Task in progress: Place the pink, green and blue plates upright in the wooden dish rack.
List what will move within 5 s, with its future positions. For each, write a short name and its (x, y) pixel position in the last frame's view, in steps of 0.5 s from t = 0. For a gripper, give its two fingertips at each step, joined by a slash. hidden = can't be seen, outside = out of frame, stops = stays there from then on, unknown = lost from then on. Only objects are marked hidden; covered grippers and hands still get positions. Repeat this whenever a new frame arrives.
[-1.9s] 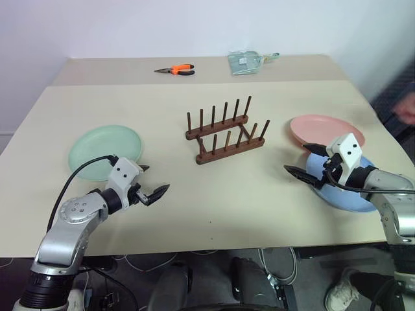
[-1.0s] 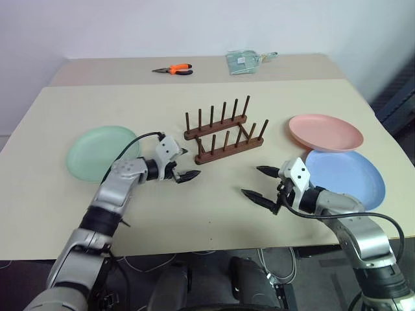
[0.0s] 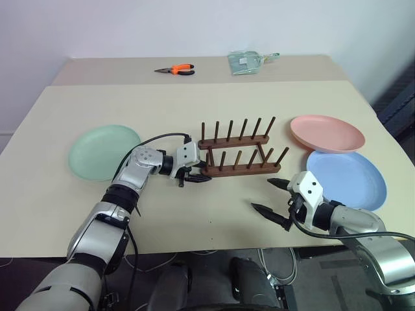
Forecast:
wooden dish rack: (241, 151) (240, 151) (236, 146) (232, 138) (232, 137) (231, 137) (236, 137) (236, 137) (233, 137) (236, 137) (237, 137)
pink plate: (327, 133) (327, 133) (324, 133) (321, 132) (322, 132) (335, 95) (300, 77) (279, 105) (271, 113) (275, 114) (277, 115)
green plate: (105, 153) (105, 153) (103, 154) (101, 156) (101, 157) (101, 157) (106, 154) (106, 154) (102, 156) (105, 152) (115, 140)
left gripper: (212, 179)/(207, 165) (220, 189)/(216, 180) (221, 180)/(217, 174) (212, 171)/(208, 166) (228, 175)/(224, 169) (226, 175)/(222, 169) (224, 170)/(220, 163) (227, 168)/(224, 162) (147, 119)/(136, 116) (97, 155)/(93, 159) (96, 157)/(95, 161)
right gripper: (250, 203)/(267, 179) (263, 186)/(269, 177) (276, 167)/(281, 159) (305, 155)/(318, 133) (323, 149)/(331, 137) (333, 122)/(337, 117) (295, 95)/(298, 92) (277, 103)/(279, 101) (281, 80)/(307, 51) (233, 154)/(246, 117) (222, 167)/(233, 133)

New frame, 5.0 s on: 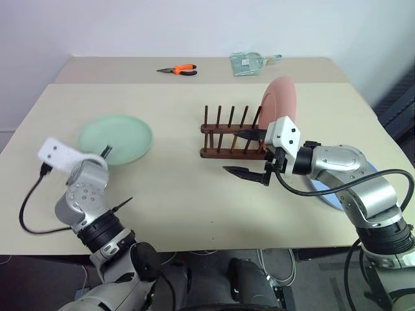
pink plate: (277, 115) (270, 113) (270, 113) (273, 114) (269, 113) stops
green plate: (115, 140) (211, 73) (218, 79) (228, 68) (238, 87) (240, 98) (239, 106) (239, 113) stops
blue plate: (349, 181) (340, 176) (340, 176) (344, 178) (341, 175) (340, 174) (341, 175) (342, 175) (385, 35) (250, 19) (204, 76)
left gripper: (96, 157)/(95, 161) (174, 72)/(172, 74) (181, 84)/(174, 60) (172, 130)/(154, 117) (206, 180)/(191, 164) (220, 191)/(207, 172) (226, 193)/(214, 173) (231, 194)/(221, 172) (227, 196)/(216, 175) (213, 195)/(201, 175) (207, 192)/(195, 173)
right gripper: (222, 167)/(233, 133) (213, 137)/(221, 100) (219, 124)/(219, 113) (223, 96)/(225, 93) (232, 96)/(234, 95) (250, 122)/(257, 116) (276, 162)/(291, 148) (302, 195)/(320, 181) (353, 68)/(360, 63) (249, 8)/(252, 8) (199, 54)/(201, 53)

